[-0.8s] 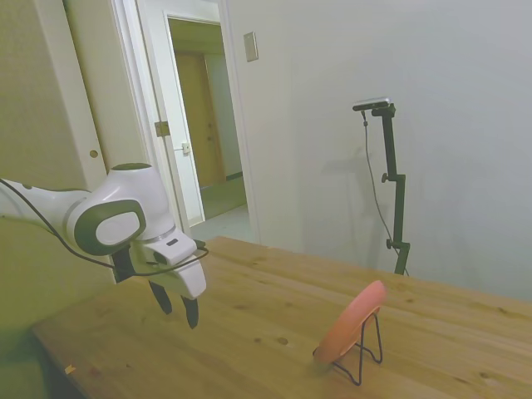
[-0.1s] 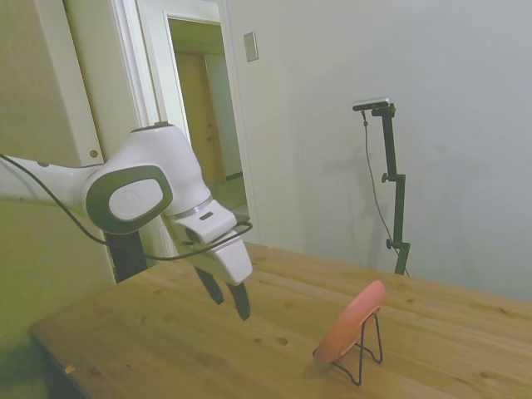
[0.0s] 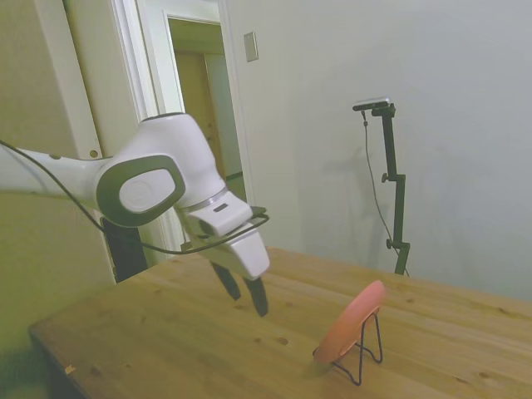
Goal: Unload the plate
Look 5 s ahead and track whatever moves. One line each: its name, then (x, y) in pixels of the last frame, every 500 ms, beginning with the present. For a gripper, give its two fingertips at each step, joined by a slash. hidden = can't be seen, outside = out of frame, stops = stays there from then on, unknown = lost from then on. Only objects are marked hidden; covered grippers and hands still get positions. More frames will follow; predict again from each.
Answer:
orange plate: (350, 323) (350, 323) (350, 323) (350, 323) (350, 323) (350, 323) (349, 320) (347, 309) (304, 265) (257, 292) (248, 312)
gripper: (261, 312)/(237, 297) (323, 293)/(294, 279) (376, 288)/(343, 278) (383, 304)/(350, 293) (384, 313)/(351, 302) (378, 312)/(356, 305) (371, 308)/(363, 306) (367, 298)/(366, 298) (321, 252)/(321, 252) (265, 296)/(265, 296) (271, 327)/(271, 327)

